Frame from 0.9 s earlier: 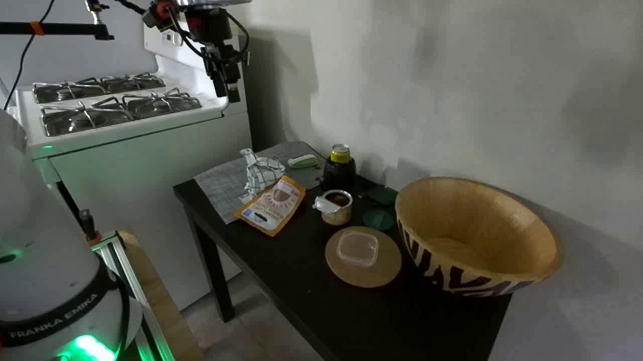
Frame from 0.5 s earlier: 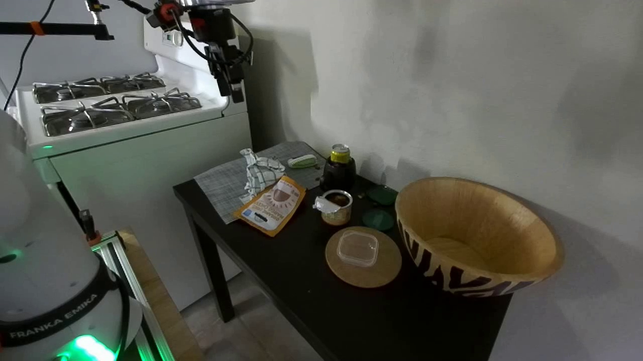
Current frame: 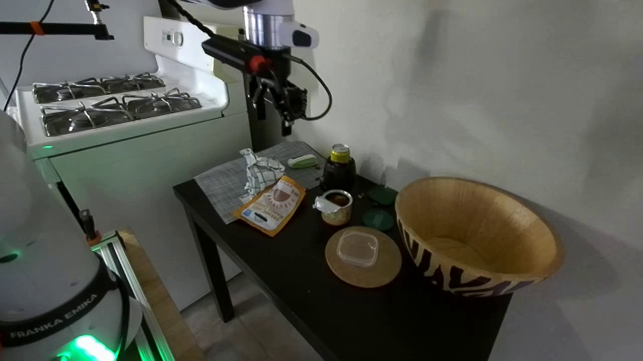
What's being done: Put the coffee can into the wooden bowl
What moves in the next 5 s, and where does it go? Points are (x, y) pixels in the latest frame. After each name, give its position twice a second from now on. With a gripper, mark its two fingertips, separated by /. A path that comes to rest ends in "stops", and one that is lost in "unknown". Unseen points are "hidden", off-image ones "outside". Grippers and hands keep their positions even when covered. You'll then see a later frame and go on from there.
gripper: (287, 134)/(263, 120) (321, 164)/(295, 148) (332, 167)/(305, 152) (363, 191)/(333, 178) (364, 201)/(332, 191) (358, 197)/(324, 193) (371, 183)/(339, 184) (365, 186)/(335, 188) (369, 190)/(342, 192) (364, 194)/(341, 196) (357, 196)/(343, 198)

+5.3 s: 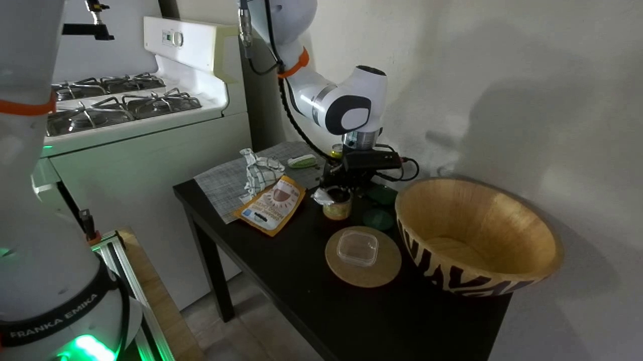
orange coffee can with foil lid: (336, 203) (325, 199) (326, 188) (336, 163) (353, 147) (410, 168) (467, 189) (484, 217) (482, 231) (473, 237) (464, 244)
gripper: (352, 195)/(346, 196) (342, 195)/(338, 195) (341, 183)/(338, 183) (357, 155)/(352, 156) (377, 143)/(372, 142) (429, 158)/(423, 157) (497, 189)/(490, 187) (515, 228)/(510, 225) (498, 243)/(493, 240) (483, 244)/(478, 242) (477, 245)/(472, 243)

